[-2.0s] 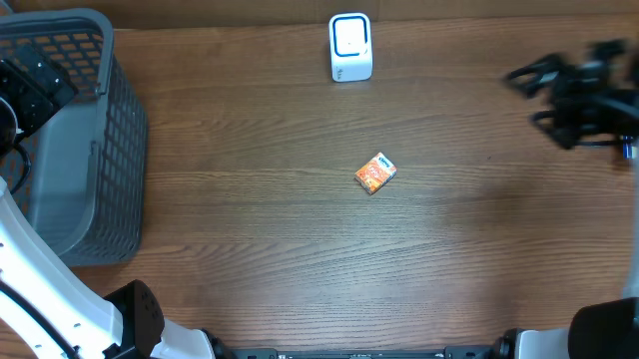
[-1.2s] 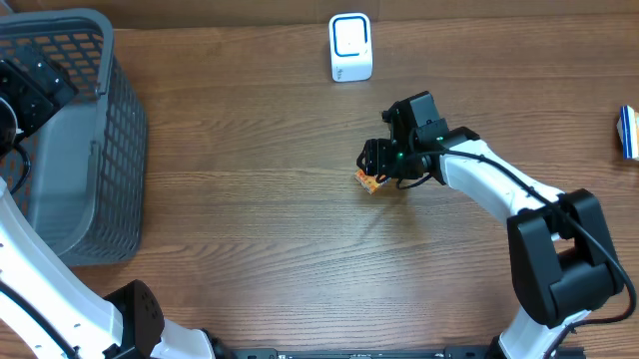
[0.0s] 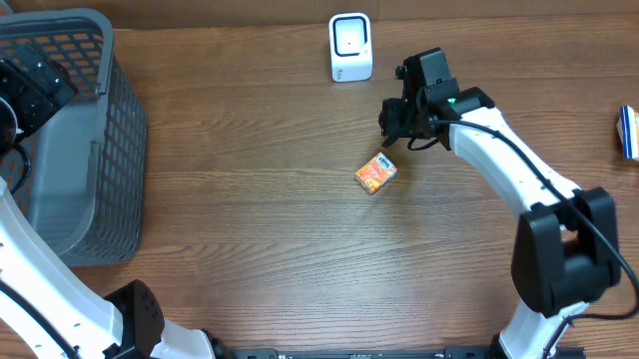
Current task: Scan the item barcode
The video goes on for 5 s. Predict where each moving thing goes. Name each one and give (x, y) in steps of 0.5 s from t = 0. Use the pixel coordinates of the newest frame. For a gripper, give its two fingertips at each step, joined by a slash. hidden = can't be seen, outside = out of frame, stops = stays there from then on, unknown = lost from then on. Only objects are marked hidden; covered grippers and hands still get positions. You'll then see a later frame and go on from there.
small orange tissue pack: (375, 173) (375, 174) (375, 174) (375, 174) (375, 174) (374, 175) (373, 176) (373, 176) (373, 174) (360, 118) (383, 90)
robot's right gripper: (382, 123)/(402, 123) (380, 167)/(398, 168) (376, 170)/(392, 172) (377, 131)/(384, 132) (383, 151)/(383, 151) (396, 192)/(396, 192) (387, 172)/(404, 174) (379, 171)/(391, 172) (382, 178)/(383, 178) (363, 122)/(363, 122) (392, 97)/(392, 97)

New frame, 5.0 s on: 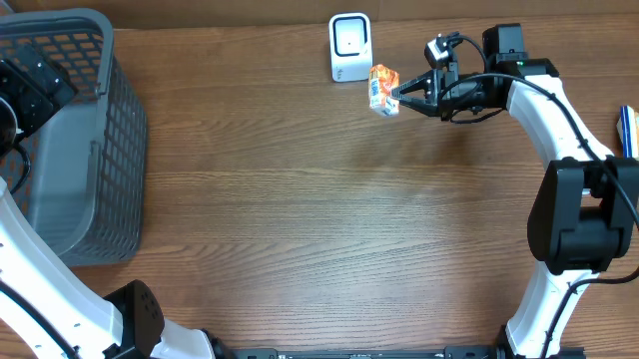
small orange tissue pack: (383, 90) (382, 90) (372, 110) hidden (364, 22) hidden hidden (594, 113) (595, 121) stops
robot's right gripper: (392, 97)/(392, 97) (391, 97)/(391, 97) (382, 114)/(382, 114) (397, 33)/(397, 33) (382, 22)/(382, 22) (368, 31)/(368, 31) (498, 47)/(498, 47) (605, 114)/(606, 114) (619, 127)/(633, 138) (636, 86)/outside (549, 106)/(590, 134)

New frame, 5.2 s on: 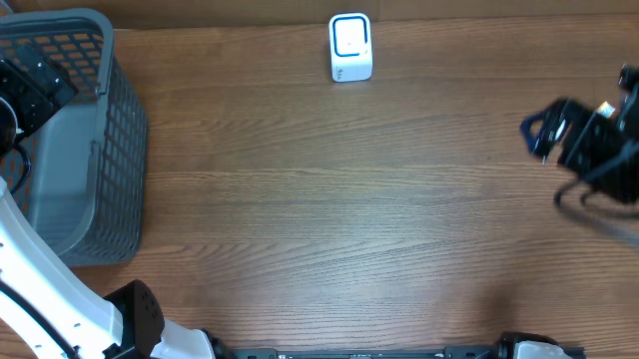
robot's right gripper: (522, 137)/(579, 164) (500, 204)/(556, 228) (494, 208)/(550, 231) (491, 217)/(545, 233) (478, 212)/(532, 207) (455, 211)/(504, 196) (461, 206)/(512, 193) (469, 202)/(521, 192) (472, 203)/(523, 200) stops

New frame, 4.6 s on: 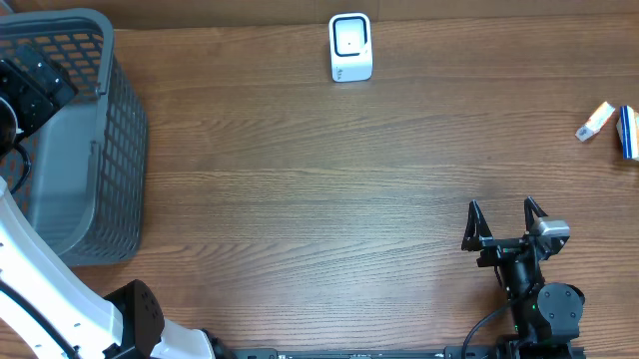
robot's left gripper: (7, 122)/(61, 73) (7, 122)/(61, 73) (2, 124)/(57, 75) (54, 123)/(120, 87) (115, 193)/(183, 175) (139, 218)/(201, 205) (170, 217)/(228, 217) (177, 200)/(236, 207) (175, 197)/(235, 205) (178, 195)/(235, 201) (184, 204)/(236, 205)

